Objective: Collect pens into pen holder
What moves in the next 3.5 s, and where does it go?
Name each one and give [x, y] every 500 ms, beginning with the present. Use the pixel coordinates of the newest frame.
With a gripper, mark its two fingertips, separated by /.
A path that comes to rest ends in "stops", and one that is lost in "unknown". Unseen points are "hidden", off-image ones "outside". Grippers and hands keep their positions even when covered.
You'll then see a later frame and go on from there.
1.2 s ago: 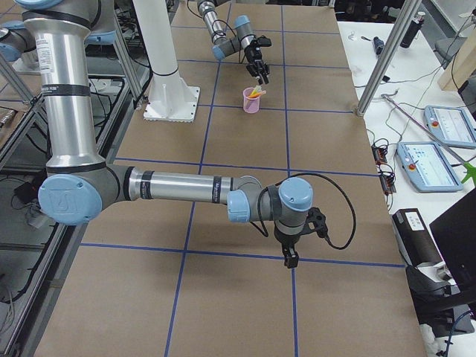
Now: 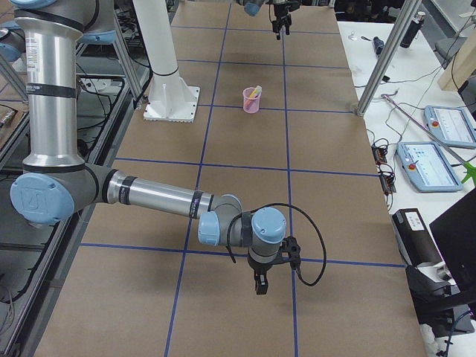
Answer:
robot's left gripper: [288, 37]/[279, 42] [288, 4]/[280, 10] outside/[267, 3] outside outside stops

